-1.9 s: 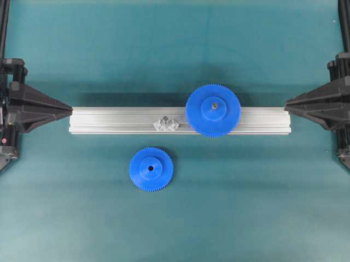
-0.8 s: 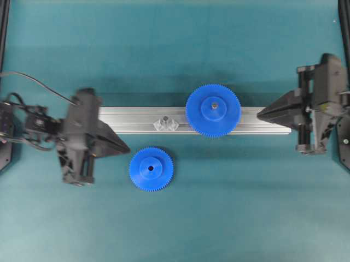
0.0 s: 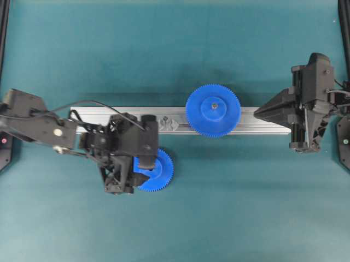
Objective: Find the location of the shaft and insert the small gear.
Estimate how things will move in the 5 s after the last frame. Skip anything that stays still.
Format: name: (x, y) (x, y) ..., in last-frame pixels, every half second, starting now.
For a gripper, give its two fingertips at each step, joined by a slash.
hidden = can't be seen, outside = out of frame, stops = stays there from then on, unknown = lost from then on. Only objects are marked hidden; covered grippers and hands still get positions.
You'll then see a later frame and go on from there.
small blue gear: (151, 169) (151, 169) (151, 169) (151, 169) (153, 162) (155, 155) (156, 145) (158, 129) (163, 124) (169, 124) (169, 120)
left gripper: (149, 156)/(150, 177) (151, 157)/(151, 181) (151, 158)/(152, 180) (151, 158)/(153, 180) (153, 151)/(154, 172) (155, 143)/(156, 165) (157, 134)/(157, 155) (158, 119)/(159, 140) (165, 114)/(165, 135) (171, 113)/(172, 134) (171, 109)/(171, 131)
right gripper: (254, 112)/(254, 115) (254, 112)/(254, 115) (254, 112)/(254, 115) (255, 112)/(255, 115) (257, 112)/(257, 115) (258, 112)/(258, 115) (261, 112)/(261, 115) (265, 111)/(265, 114) (269, 110)/(269, 113) stops

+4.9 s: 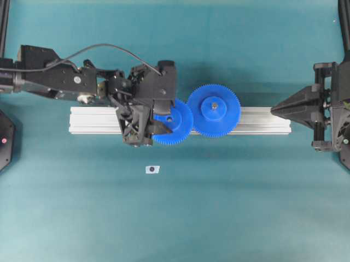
small blue gear: (170, 121) (167, 117) (155, 118) (158, 118) (171, 117) (171, 119) (167, 119) stops
left gripper: (171, 110)/(172, 132) (168, 106)/(169, 128) (156, 107)/(156, 129) (159, 107)/(160, 128) (172, 106)/(173, 128) (172, 108)/(173, 130) (170, 109)/(171, 130) (171, 108)/(172, 129) (166, 108)/(167, 129) stops

